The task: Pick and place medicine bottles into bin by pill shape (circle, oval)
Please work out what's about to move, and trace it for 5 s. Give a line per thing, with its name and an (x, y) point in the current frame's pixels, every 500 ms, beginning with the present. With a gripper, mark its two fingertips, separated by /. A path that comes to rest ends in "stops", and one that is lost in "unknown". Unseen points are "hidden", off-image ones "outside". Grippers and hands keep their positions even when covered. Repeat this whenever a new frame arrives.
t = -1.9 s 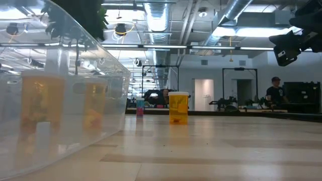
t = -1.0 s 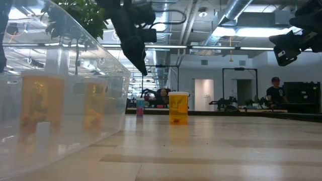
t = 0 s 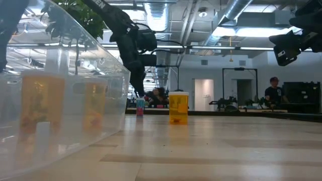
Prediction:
blue bottle with pink pills: (140, 107) (140, 107) (140, 107) (140, 107) (140, 107) (142, 101) hidden hidden hidden (4, 79) (5, 85)
left gripper: (142, 98)/(137, 98) (140, 102)/(137, 101) (139, 105)/(137, 104) (140, 106)/(139, 104) (140, 106)/(139, 104) (143, 98)/(142, 97) outside outside outside (13, 77)/(19, 75) (7, 77)/(21, 79)

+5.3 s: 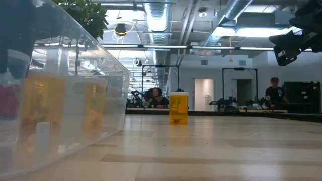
blue bottle with pink pills: (7, 85) (2, 96) (1, 99) stops
amber bottle with white cap: (179, 108) (179, 108) (179, 108) (179, 108) (179, 108) (179, 108) (179, 108) (179, 108) (177, 108) (179, 97) (183, 79)
left gripper: (3, 74)/(24, 79) (9, 88)/(19, 87) (3, 91)/(22, 90) (0, 60)/(28, 66) (93, 35)/(108, 38) (170, 49)/(170, 47) (183, 76)/(182, 74) (178, 96)/(184, 96) (177, 103)/(181, 102) (179, 89)/(183, 86) (184, 65)/(187, 61)

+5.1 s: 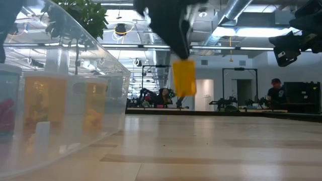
amber bottle with white cap: (184, 76) (152, 35) (87, 7) (49, 29) (48, 56) (48, 84) (46, 96) (47, 98) stops
left gripper: (185, 60)/(188, 56) (178, 40)/(183, 39) outside outside outside (40, 54)/(80, 68) (39, 55)/(80, 69) (40, 55)/(83, 69) (59, 41)/(93, 54) outside outside
right gripper: (268, 39)/(270, 38) (269, 40)/(270, 39) (269, 40)/(270, 39) (269, 40)/(270, 39) (269, 40)/(270, 39) (269, 40)/(270, 39) (269, 40)/(270, 39) (269, 40)/(270, 39) (269, 40)/(270, 39) (268, 40)/(270, 39) (268, 30)/(270, 29)

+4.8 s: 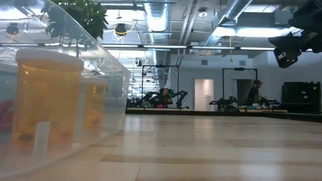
left gripper: outside (63, 20)/(68, 23) (72, 40)/(74, 40) (69, 46)/(70, 45) (62, 45)/(63, 43) (55, 36)/(56, 35) (49, 29)/(50, 28) (45, 28)/(46, 27) (45, 29)/(46, 29) stops
right gripper: (268, 40)/(269, 39) (269, 18)/(271, 17) (268, 14)/(270, 13) (266, 26)/(267, 25) (268, 28)/(270, 27) (269, 30)/(271, 29) stops

